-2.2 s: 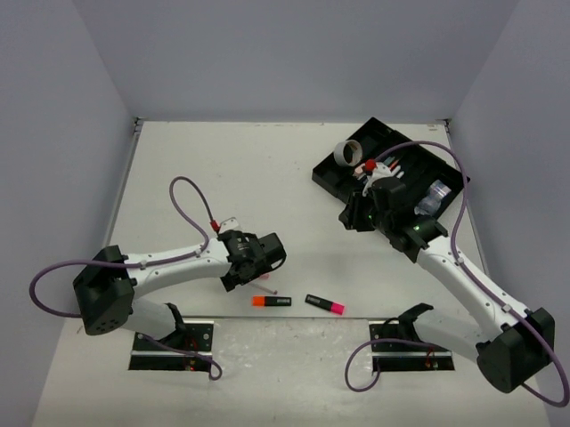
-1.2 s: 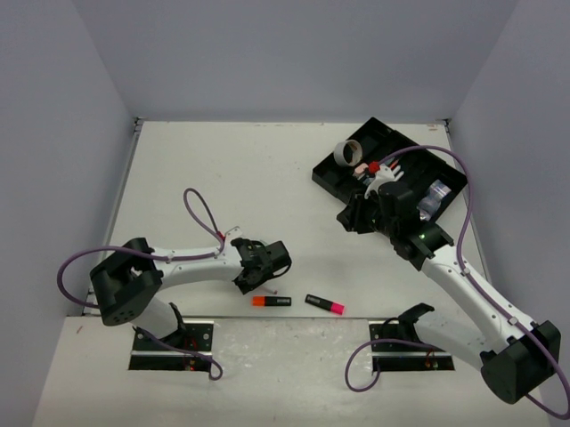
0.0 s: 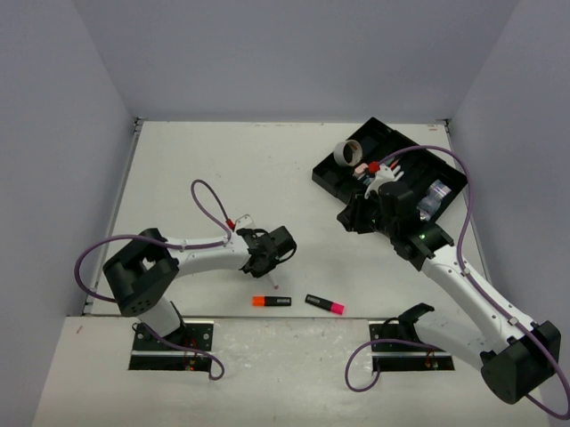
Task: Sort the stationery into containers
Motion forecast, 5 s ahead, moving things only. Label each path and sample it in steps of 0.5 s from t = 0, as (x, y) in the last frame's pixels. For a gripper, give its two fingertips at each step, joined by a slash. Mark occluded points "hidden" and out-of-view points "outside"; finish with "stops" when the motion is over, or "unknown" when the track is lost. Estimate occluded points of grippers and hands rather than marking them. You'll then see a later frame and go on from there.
white pen with pink cap: (267, 271) (274, 267) (282, 251) (298, 234) (334, 208) (391, 182) stops
robot's left gripper: (263, 267)/(265, 267) (270, 265)/(271, 264) (284, 236)/(286, 236) (295, 231)/(296, 231) (250, 214)/(282, 206) (192, 223)/(228, 218) (180, 233)/(217, 228) (180, 233)/(217, 228) (196, 236)/(231, 229) (220, 240)/(253, 230) (187, 229)/(221, 222)
robot's right gripper: (339, 216)/(347, 215) (335, 218)/(343, 217) (304, 246)/(311, 241) (292, 255)/(293, 254) (340, 204)/(341, 204) (393, 172)/(394, 172) (387, 183)/(388, 183) (382, 182)/(387, 186) (347, 170)/(360, 174) (291, 224)/(307, 222) (270, 235)/(279, 232)

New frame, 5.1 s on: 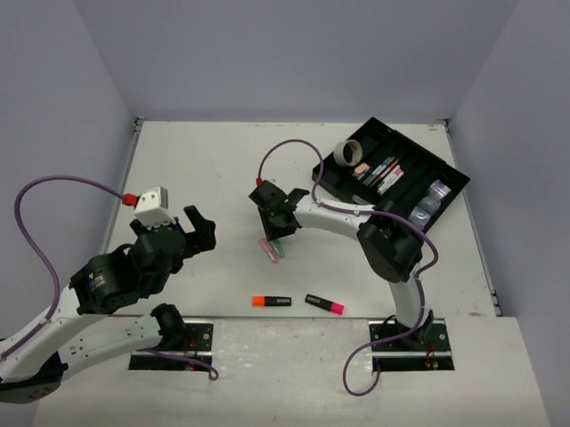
pastel green mini highlighter: (276, 246) (280, 247) (293, 244) (356, 205) (402, 178) (398, 186) (395, 189) hidden (395, 189) stops
pastel pink mini highlighter: (268, 250) (268, 250) (268, 250) (268, 250) (268, 250) (268, 250) (268, 250) (268, 250) (268, 250) (275, 245) (367, 179)
robot's left gripper: (178, 230)/(212, 223) (175, 234)/(210, 228) (172, 235)/(207, 228) (170, 236)/(205, 229) (173, 235)/(207, 229) (170, 235)/(203, 228) (166, 236)/(200, 228) (159, 238)/(191, 228) stops
robot's right gripper: (273, 237)/(281, 235) (274, 243)/(282, 240) (285, 245)/(287, 245) (358, 186)/(360, 186) (403, 179)/(405, 180) (401, 182)/(403, 184) (388, 170)/(397, 176) (258, 227)/(274, 221) (261, 248)/(271, 243) (267, 249)/(272, 247) (374, 174)/(379, 176)

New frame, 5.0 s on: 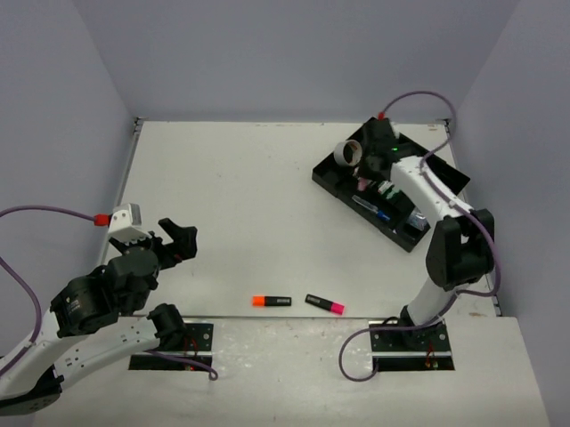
pastel pink mini highlighter: (364, 178) (397, 188) (396, 189) (397, 193) stops
black highlighter with pink cap: (324, 304) (324, 304) (324, 304) (324, 304) (324, 304) (324, 304) (324, 305) (323, 296) (353, 235) (401, 179) (415, 178)
robot's left gripper: (161, 237)/(194, 228) (164, 235)/(197, 227) (164, 236)/(197, 227) (164, 236)/(197, 227) (167, 236)/(201, 227) (170, 236)/(205, 229) (169, 236)/(204, 229) (168, 236)/(203, 228) (168, 236)/(202, 228) (171, 235)/(204, 228) (174, 233)/(208, 228)
robot's right gripper: (362, 176)/(367, 177) (394, 185)/(399, 188) (392, 186)/(398, 189) (392, 182)/(402, 188) (328, 204)/(342, 202) (312, 288)/(324, 278) (315, 307)/(325, 297) (318, 301)/(324, 296) (347, 206)/(354, 206) (415, 164)/(421, 169) (417, 174)/(422, 178)

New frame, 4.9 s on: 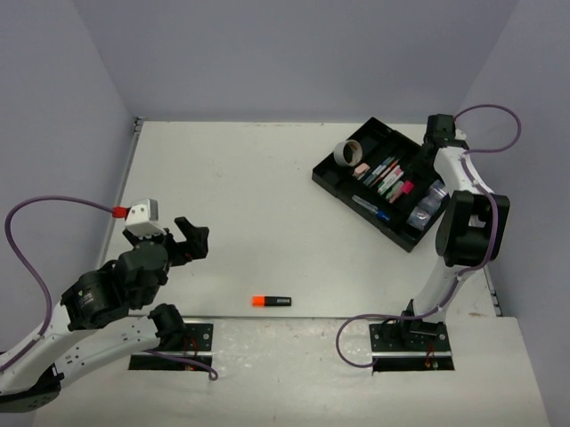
black highlighter with pink cap: (415, 177) (416, 184) (411, 193) stops
black highlighter with orange cap: (272, 301) (272, 301) (272, 301) (272, 301) (272, 301) (272, 305) (273, 315) (273, 315) hidden hidden (280, 295)
robot's right gripper: (416, 173)/(421, 177) (416, 181)/(422, 185) (413, 185)/(420, 190) (401, 166)/(413, 172) (272, 266)/(282, 252) (266, 304)/(271, 288) (265, 302)/(271, 287) (270, 313)/(275, 297) (274, 322)/(277, 308) (273, 319)/(276, 307) (276, 293)/(280, 286)

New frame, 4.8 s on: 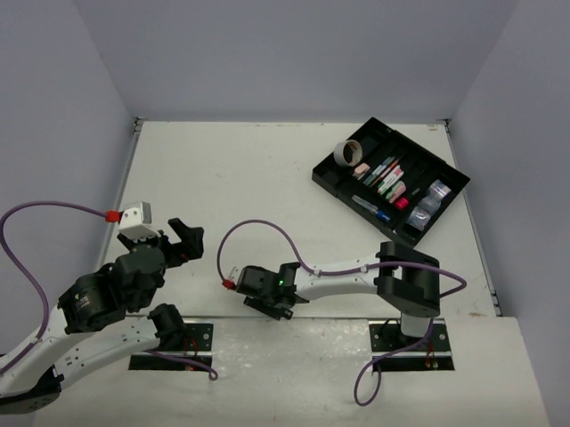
black highlighter with orange cap: (274, 309) (288, 275) (353, 219) (404, 185) (411, 186) (412, 187) (411, 190) stops
robot's left gripper: (167, 235)/(200, 228) (167, 235)/(200, 228) (169, 235)/(202, 228) (169, 235)/(203, 228) (169, 235)/(202, 228) (169, 235)/(202, 228) (169, 235)/(202, 228) (172, 235)/(205, 228) (192, 224)/(228, 218) (166, 205)/(203, 197) (158, 215)/(196, 209)
robot's right gripper: (273, 310)/(277, 301) (278, 286)/(282, 280) (329, 211)/(335, 211) (399, 183)/(404, 187) (409, 186)/(413, 190) (412, 184)/(417, 189) (410, 184)/(419, 194) (412, 172)/(424, 183) (384, 181)/(416, 188) (403, 215)/(437, 218) (406, 229)/(440, 231)

